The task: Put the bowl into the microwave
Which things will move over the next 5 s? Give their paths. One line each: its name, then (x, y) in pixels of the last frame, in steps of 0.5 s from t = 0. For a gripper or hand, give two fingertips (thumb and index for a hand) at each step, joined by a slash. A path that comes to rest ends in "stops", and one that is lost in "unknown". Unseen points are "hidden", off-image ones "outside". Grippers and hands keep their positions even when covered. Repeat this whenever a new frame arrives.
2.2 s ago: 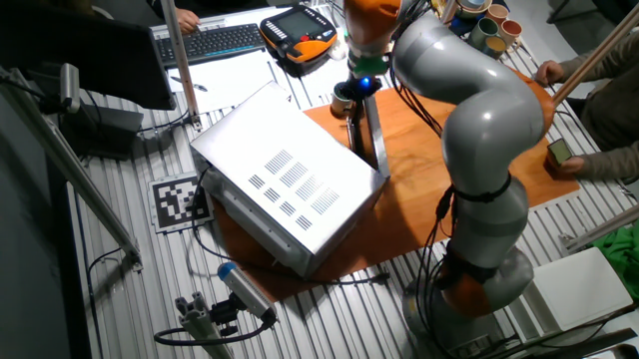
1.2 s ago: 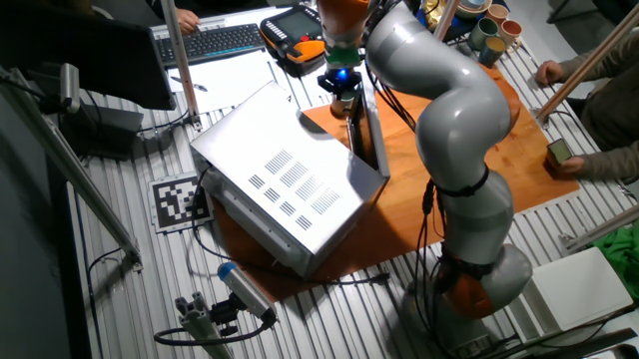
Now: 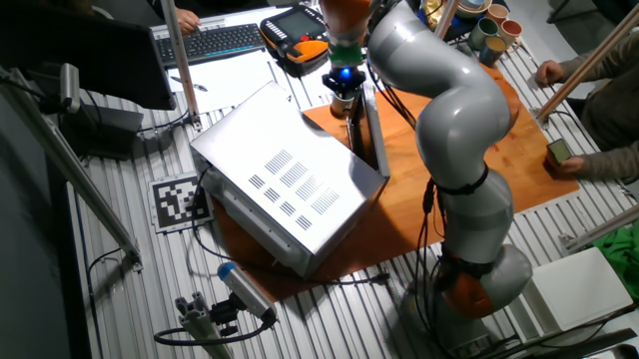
microwave door: (368, 137) (372, 137) (380, 137) (389, 138) stops
gripper: (342, 96)/(342, 96) (360, 97)/(360, 97) (377, 97)/(377, 97) (389, 98)/(389, 98) (391, 98)/(391, 98) (371, 91)/(371, 91) (349, 87)/(352, 87) (341, 91)/(350, 91) (341, 91)/(343, 91) stops

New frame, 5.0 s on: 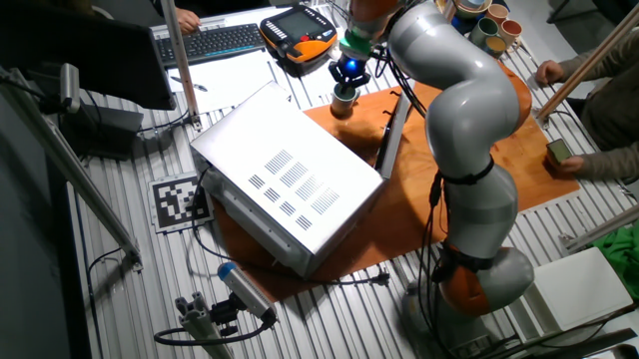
upper right human hand: (546, 84)/(539, 82) (546, 84)/(539, 82) (546, 84)/(539, 82) (546, 84)/(539, 82) (546, 84)/(539, 82) (546, 84)/(539, 82) (546, 84)/(539, 82) (546, 84)/(539, 82) (546, 84)/(539, 82) (546, 84)/(539, 82) (509, 90)/(500, 87)
gripper: (341, 91)/(343, 91) (339, 83)/(347, 88) (341, 79)/(348, 84) (344, 80)/(351, 84) (343, 81)/(349, 85) (346, 83)/(346, 83) (346, 81)/(349, 83) (349, 75)/(358, 85) stops

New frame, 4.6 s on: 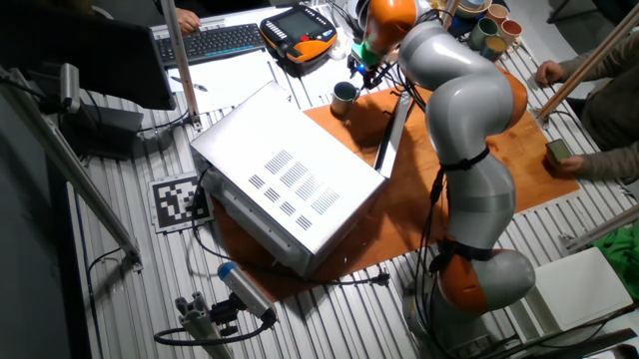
green ceramic cup: (343, 99) (343, 99) (343, 99) (344, 99) (345, 100) (345, 101) (345, 100) (345, 100) (344, 101) (338, 107) (330, 116)
upper right human hand: (546, 84)/(539, 82) (499, 91)/(490, 89) (452, 98)/(441, 96) (425, 103)/(412, 100) (425, 106)/(414, 102) (426, 109)/(415, 105) (454, 105)/(444, 103) (488, 100)/(480, 100) (516, 97)/(509, 98) stops
gripper: (351, 76)/(360, 87) (351, 78)/(360, 88) (350, 80)/(359, 90) (350, 82)/(360, 91) (350, 85)/(360, 93) (353, 90)/(357, 93) (353, 91)/(356, 94) (350, 89)/(354, 92) (350, 88)/(353, 90) (342, 95)/(346, 97) (332, 104)/(336, 106)

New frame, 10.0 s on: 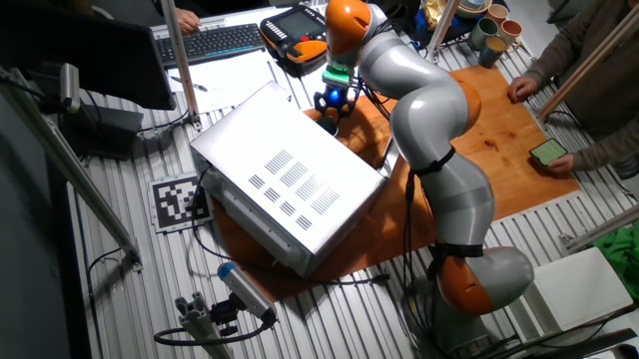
gripper: (322, 119)/(335, 123) (325, 120)/(332, 122) (327, 121)/(331, 122) (328, 122)/(332, 123) (326, 125)/(330, 126) (324, 125)/(328, 127) (324, 125)/(328, 127) (324, 125)/(328, 126) (324, 125)/(328, 126) (325, 127)/(329, 128) (324, 136)/(328, 137)

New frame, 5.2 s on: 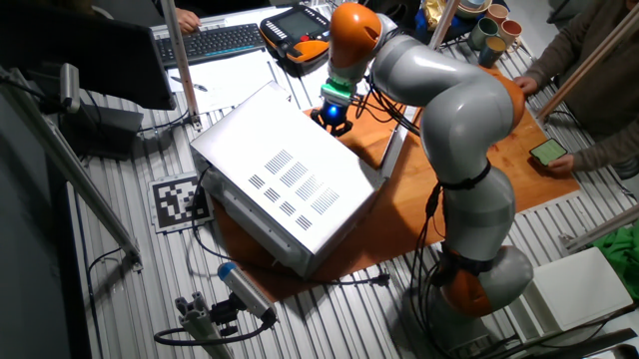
gripper: (323, 139)/(327, 141) (319, 146)/(323, 148) (317, 151)/(321, 153) (314, 155)/(318, 157) (313, 155)/(317, 157) (312, 155)/(316, 156) (312, 154)/(316, 156) (311, 154)/(315, 156) (309, 153)/(317, 157) stops

